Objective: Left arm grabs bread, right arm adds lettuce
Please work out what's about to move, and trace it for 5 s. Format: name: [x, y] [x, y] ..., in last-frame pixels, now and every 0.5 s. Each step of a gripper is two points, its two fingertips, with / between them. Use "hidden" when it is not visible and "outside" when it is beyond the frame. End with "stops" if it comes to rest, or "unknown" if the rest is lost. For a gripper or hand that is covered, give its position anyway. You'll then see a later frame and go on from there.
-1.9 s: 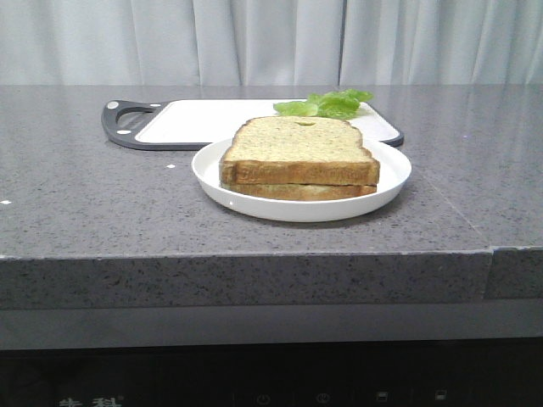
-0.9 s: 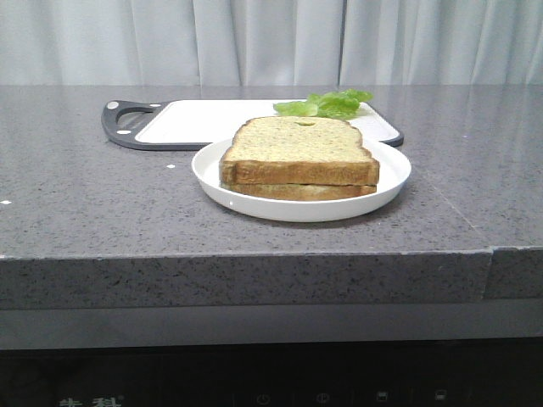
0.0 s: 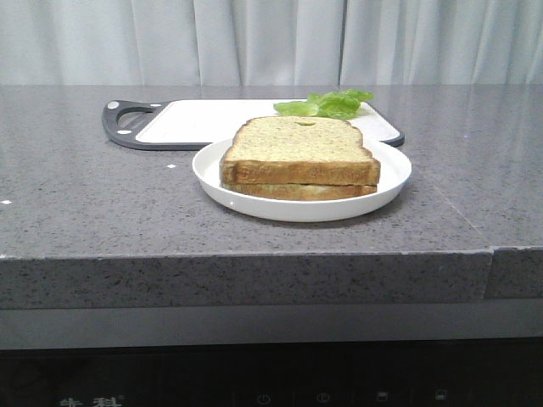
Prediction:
slice of bread: [300, 150] [300, 150] [300, 150] [300, 150] [301, 149] [303, 149] [293, 96] [213, 58] [103, 41] [4, 26] [3, 27]
left gripper: outside outside [64, 0]/[59, 17] [108, 29]/[100, 45] [180, 78]/[169, 91] [253, 127]/[237, 138] [263, 65]/[246, 77] outside outside outside outside
right gripper: outside outside outside outside outside outside outside outside outside [378, 75]/[424, 53] [362, 92]/[387, 85]

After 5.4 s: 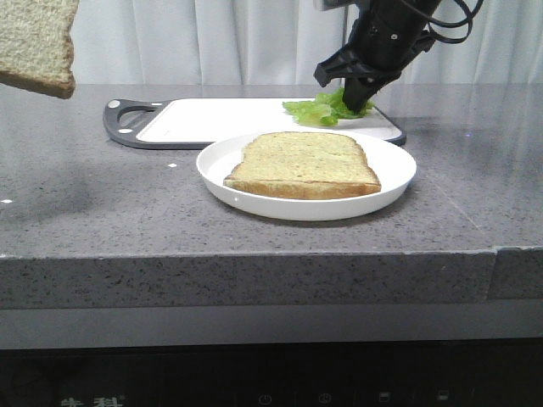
slice of bread: [3, 29] [3, 29] [3, 29] [3, 29] [3, 29] [3, 32] [15, 37] [163, 29] [326, 57] [326, 94] [319, 123]
green lettuce leaf: [328, 109] [312, 79] [309, 116] [309, 132] [310, 137] [315, 138] [317, 138] [317, 138] [317, 138] [316, 144] [314, 149]
left gripper: outside outside outside outside outside outside outside outside [287, 36]/[265, 54] [283, 65]/[256, 86] [280, 89]/[249, 114]
right gripper: [349, 107]/[357, 110] [336, 73]/[344, 78] [341, 105]/[350, 113] [341, 120]/[350, 130] [337, 128]/[346, 137] [353, 85]/[393, 90] [418, 28]/[463, 33] outside outside outside outside

